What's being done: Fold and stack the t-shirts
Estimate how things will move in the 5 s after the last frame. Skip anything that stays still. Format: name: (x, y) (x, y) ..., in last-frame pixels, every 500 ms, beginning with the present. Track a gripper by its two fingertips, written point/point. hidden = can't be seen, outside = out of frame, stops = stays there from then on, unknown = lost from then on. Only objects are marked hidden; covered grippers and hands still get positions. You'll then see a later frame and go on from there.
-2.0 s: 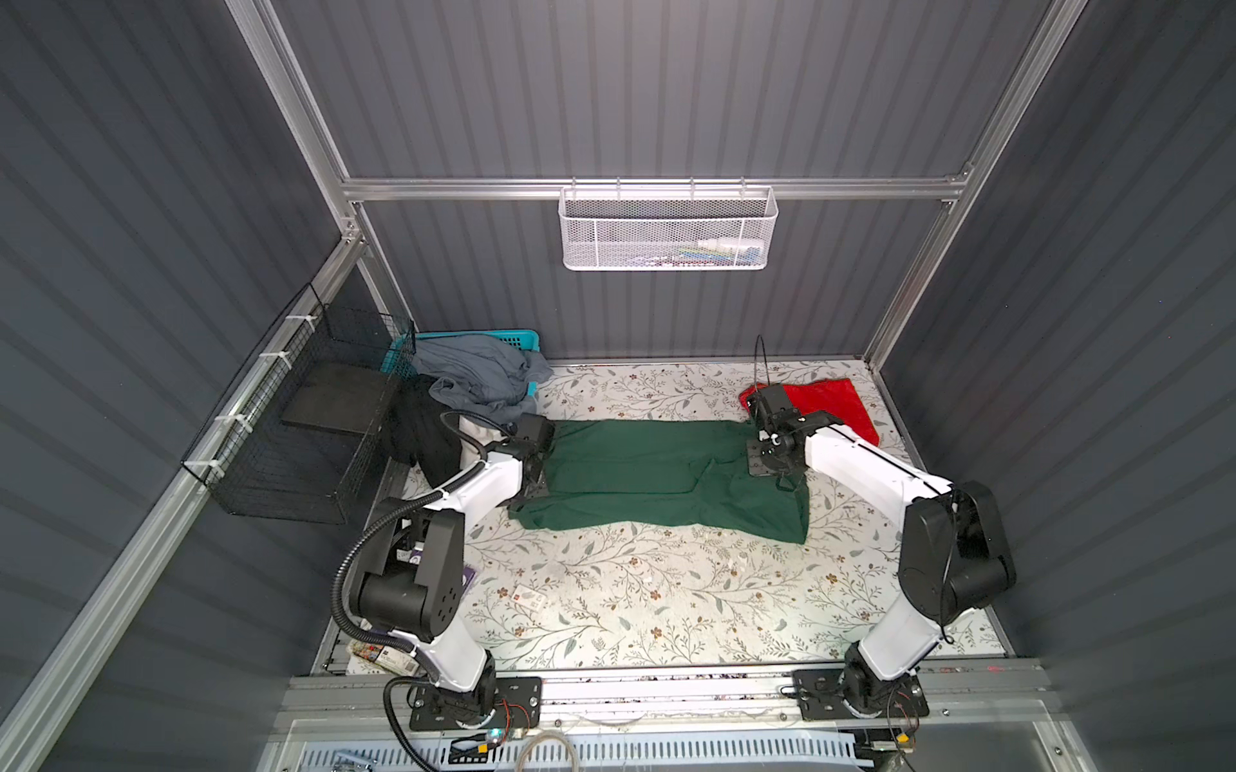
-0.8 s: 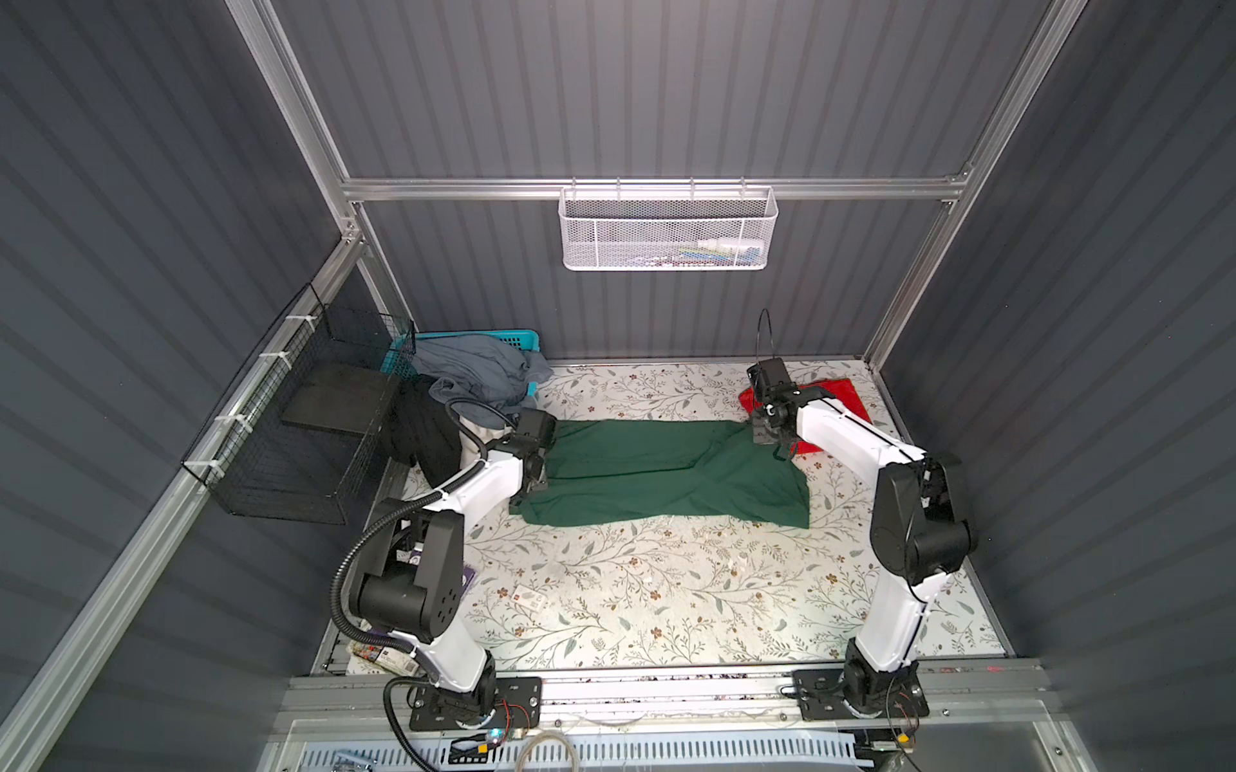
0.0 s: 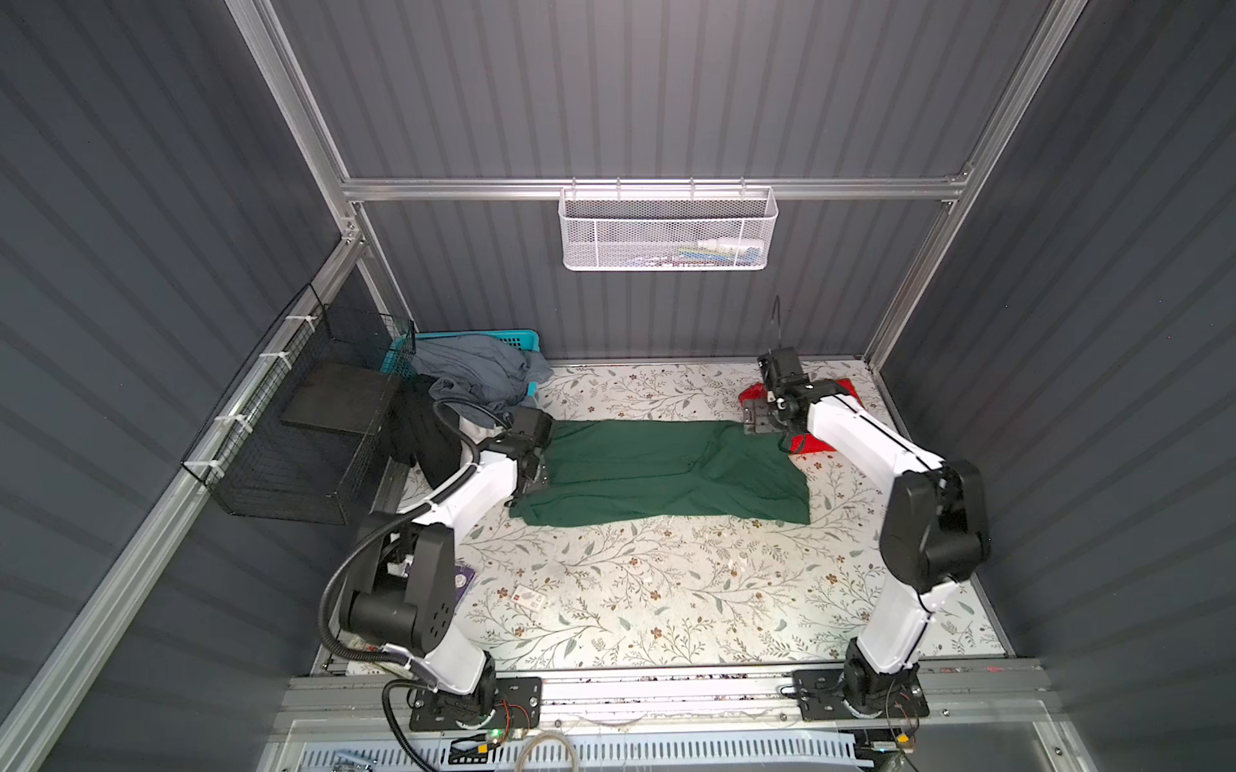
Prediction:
robot's left gripper: (479, 482)/(525, 476) (494, 524)/(532, 516) (515, 535)/(546, 527) (524, 535)/(541, 531) (523, 528)/(536, 525) (524, 520)/(543, 515) (526, 522)/(540, 518) (525, 524)/(538, 521) (529, 520)/(529, 520) (509, 509)/(509, 509) (501, 508)/(501, 508)
robot's right gripper: (754, 420)/(799, 417) (783, 497)/(817, 502) (794, 512)/(815, 518) (796, 511)/(804, 514) (799, 511)/(800, 511) (799, 511)/(800, 511) (799, 511)/(800, 511) (798, 510)/(799, 510) (800, 502)/(800, 502) (809, 496)/(809, 496) (818, 492)/(818, 492)

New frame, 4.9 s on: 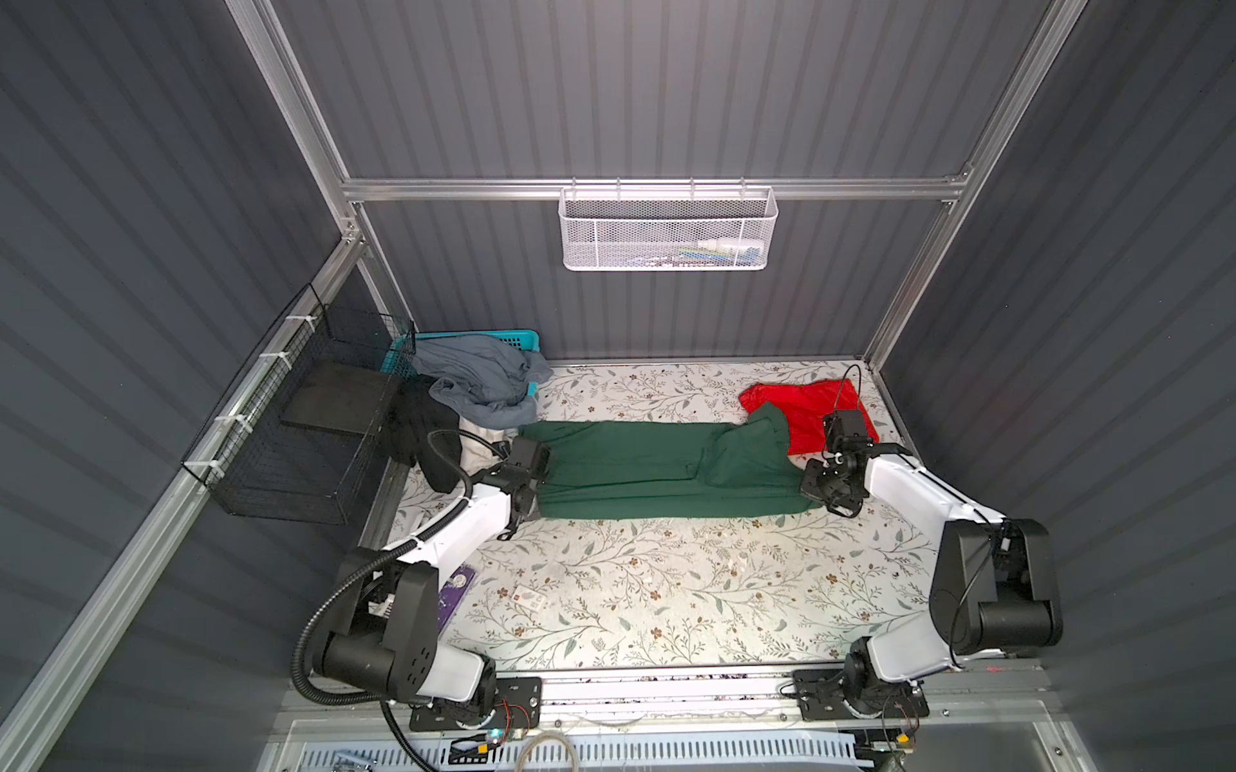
dark green t-shirt: (666, 469) (668, 472) (671, 484) (675, 489) (676, 490) (674, 490) (671, 490) (660, 491) (648, 486) (638, 477) (628, 467)
robot's left gripper: (501, 509)/(502, 508) (503, 514)/(503, 514) (477, 524)/(496, 520) (466, 519)/(492, 514) (499, 488)/(529, 482) (539, 469)/(563, 467) (539, 477)/(561, 476) (526, 493)/(545, 493) (518, 504)/(536, 504) (527, 509)/(545, 509) (542, 513)/(559, 515)
robot's right gripper: (816, 494)/(817, 494) (819, 506)/(819, 506) (828, 524)/(829, 524) (838, 524)/(839, 524) (824, 502)/(857, 521) (798, 520)/(824, 537) (800, 525)/(823, 538) (787, 497)/(802, 503) (748, 460)/(761, 463) (716, 432)/(730, 434) (720, 409)/(736, 410)

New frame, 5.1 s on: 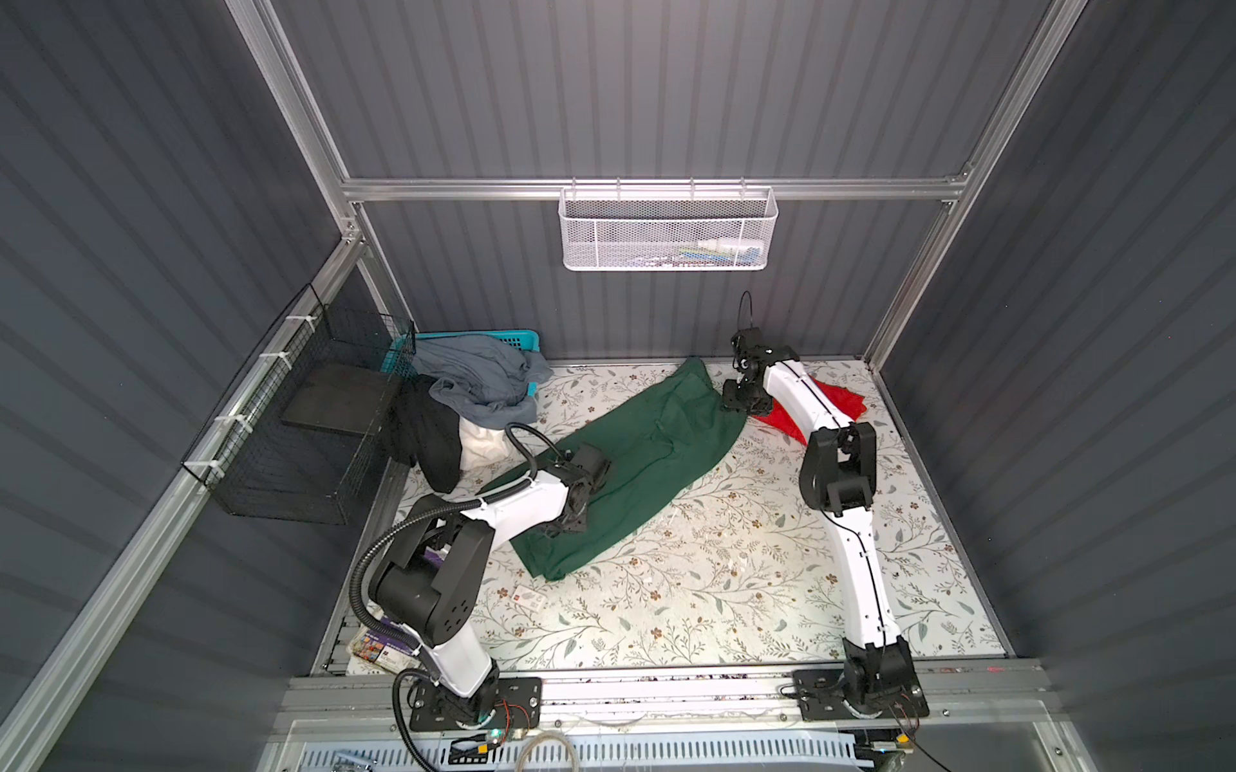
dark green t-shirt: (626, 465) (623, 465) (622, 465) (623, 465) (626, 470) (628, 473) (628, 474) (628, 475) (628, 475) (633, 476) (661, 500)
robot's left gripper: (544, 516)/(563, 519) (568, 483)/(595, 488) (582, 502)/(598, 508) (608, 516)/(619, 521) (659, 517)/(668, 520) (633, 498)/(656, 504) (542, 489)/(580, 488) (524, 484)/(563, 478) (521, 487)/(560, 479) (521, 485)/(560, 477) (524, 478)/(565, 469)
robot's right gripper: (725, 409)/(747, 411) (735, 410)/(758, 414) (709, 436)/(713, 436) (701, 428)/(704, 428) (711, 422)/(715, 423) (710, 411)/(733, 420) (726, 445)/(752, 460) (687, 485)/(708, 497) (686, 496)/(689, 498) (698, 492)/(698, 492) (741, 508)/(741, 508)

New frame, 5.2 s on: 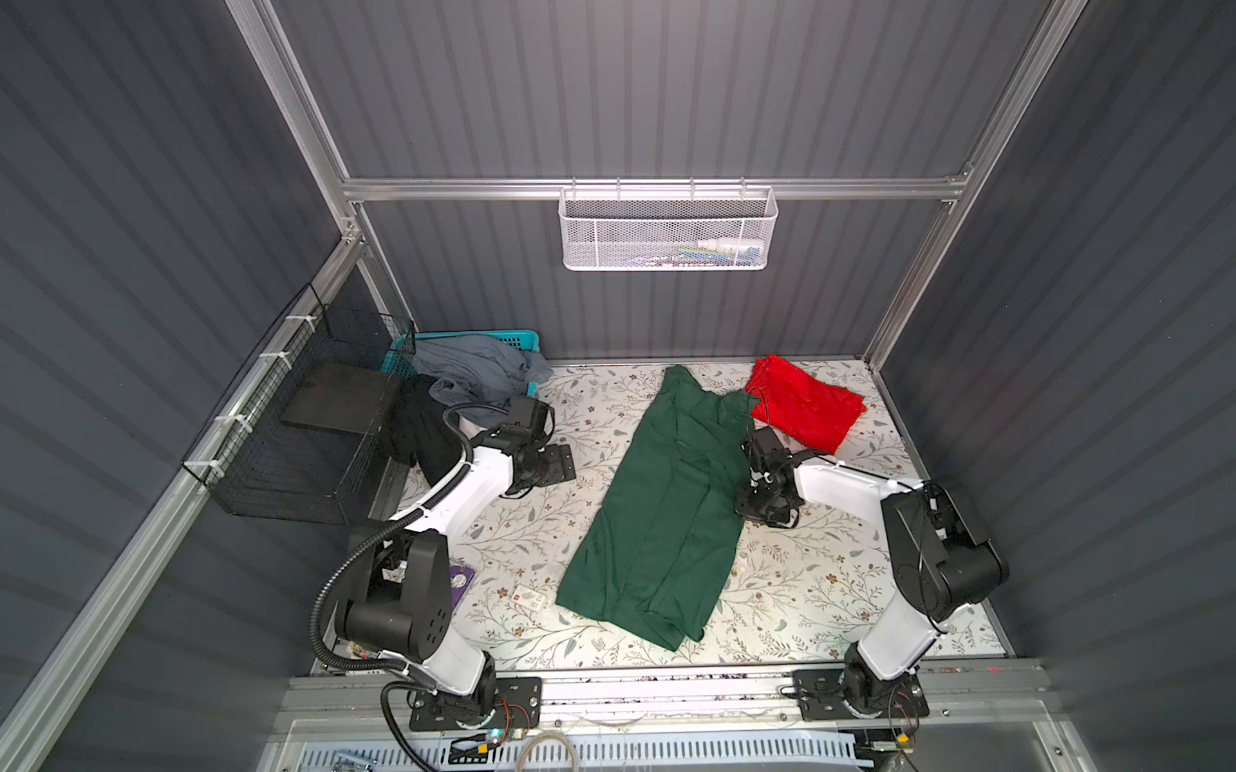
robot's left gripper: (527, 478)/(568, 469) (549, 482)/(593, 476) (554, 486)/(600, 479) (547, 482)/(593, 475) (546, 486)/(592, 479) (544, 501)/(590, 496) (547, 542)/(592, 536) (550, 571)/(586, 563) (552, 587)/(583, 580) (564, 592)/(583, 588) (596, 590)/(598, 589)
robot's right gripper: (741, 515)/(752, 517) (725, 431)/(727, 432) (710, 430)/(711, 430) (684, 424)/(685, 424) (652, 402)/(662, 406) (710, 427)/(748, 437) (707, 574)/(740, 578) (693, 617)/(718, 617) (686, 626)/(708, 625) (688, 622)/(690, 622) (704, 610)/(705, 610)

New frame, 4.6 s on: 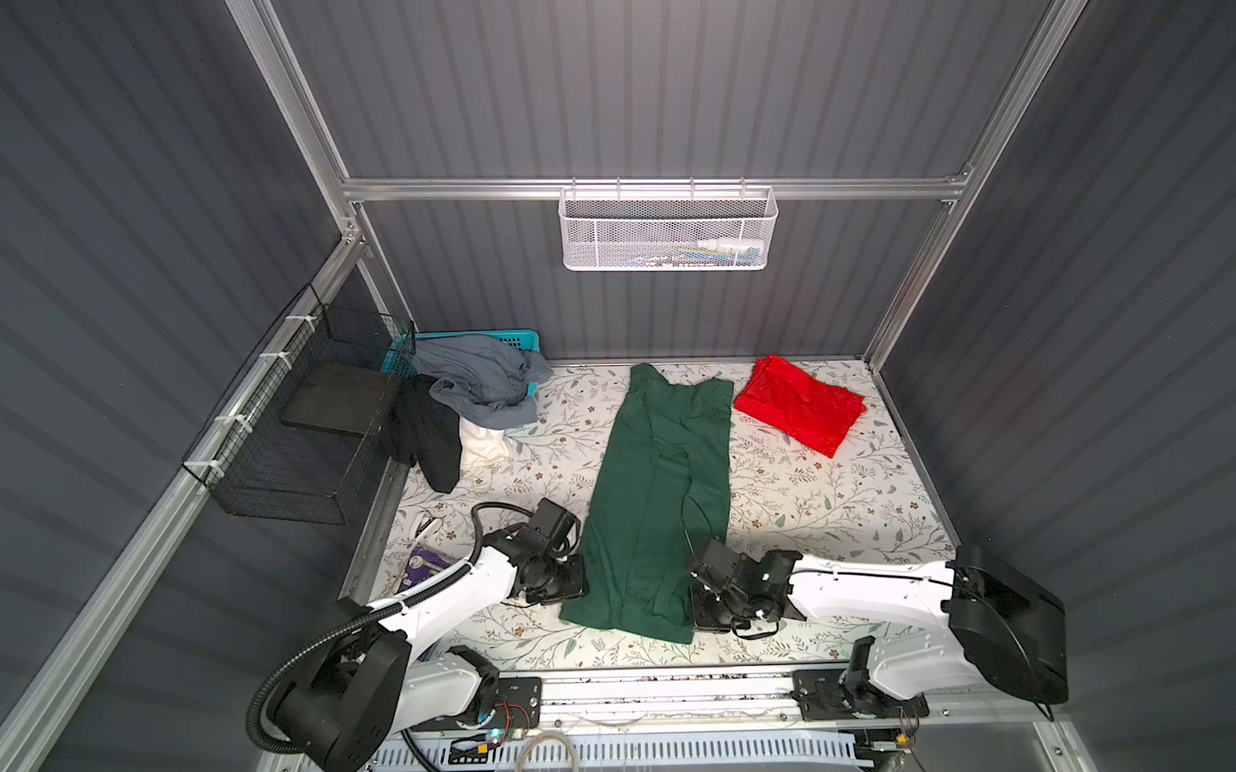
dark green t-shirt: (659, 508) (664, 504) (674, 504) (680, 498) (680, 484) (680, 470) (680, 459) stops
robot's left gripper: (572, 592)/(588, 589) (601, 589)/(602, 589) (637, 585)/(638, 585) (649, 577)/(650, 577) (646, 533)/(647, 533) (643, 507)/(644, 507) (635, 488)/(636, 488) (629, 480)/(630, 480) (637, 467)/(638, 467) (636, 462)/(637, 462) (600, 461)/(636, 449)
robot's right gripper: (691, 621)/(692, 621) (710, 612)/(711, 612) (733, 618)/(733, 618) (734, 598)/(735, 598) (727, 554)/(728, 555) (726, 522)/(727, 523) (725, 494)/(726, 494) (724, 482)/(725, 482) (724, 478)/(724, 478) (724, 473)/(725, 474) (716, 457)/(740, 469)

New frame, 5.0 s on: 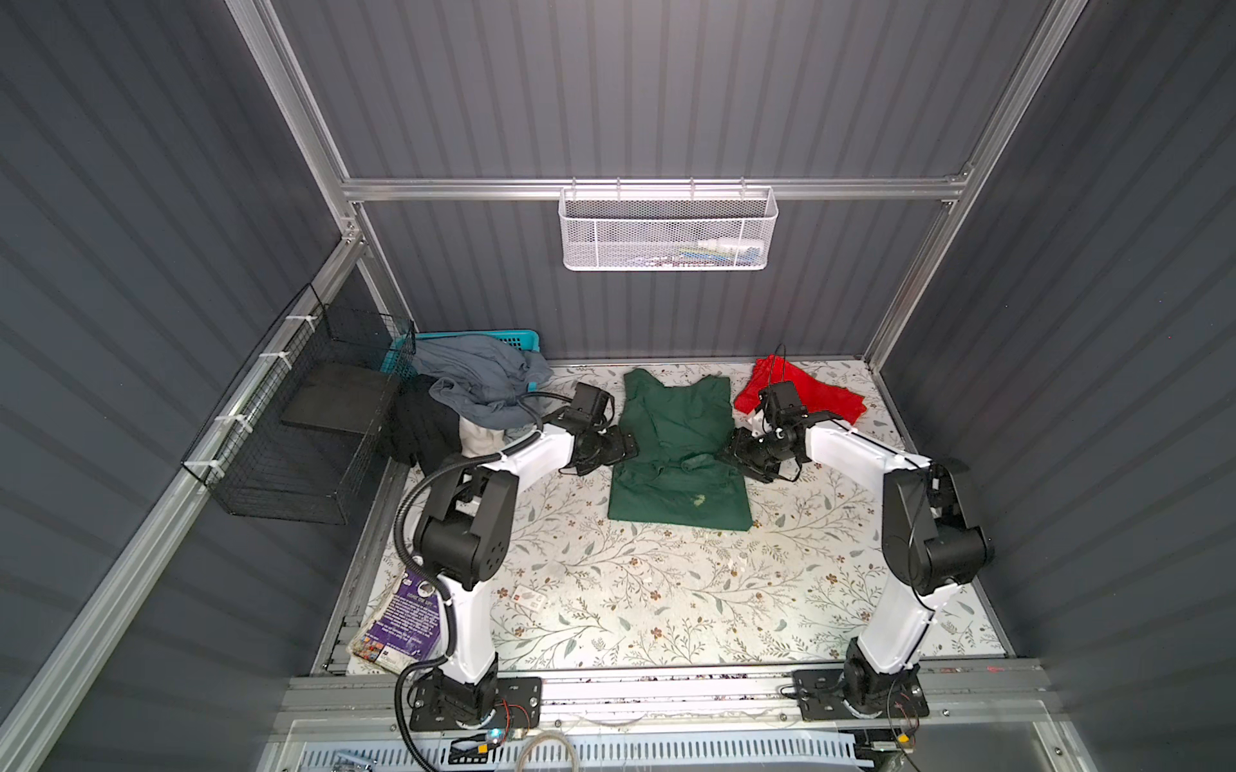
robot's left gripper: (603, 461)/(638, 449) (635, 480)/(656, 482) (666, 514)/(683, 520) (673, 482)/(690, 487) (652, 438)/(669, 442) (629, 397)/(651, 402) (665, 466)/(677, 472) (675, 492)/(686, 497) (673, 469)/(684, 474) (667, 447)/(679, 452) (658, 423)/(670, 428)
robot's right gripper: (715, 457)/(739, 470) (719, 484)/(729, 489) (706, 494)/(712, 497) (704, 467)/(710, 470) (708, 440)/(717, 446) (718, 427)/(734, 438) (710, 464)/(714, 466) (705, 449)/(707, 450) (709, 434)/(711, 435) (725, 453)/(729, 456) (710, 468)/(721, 474)

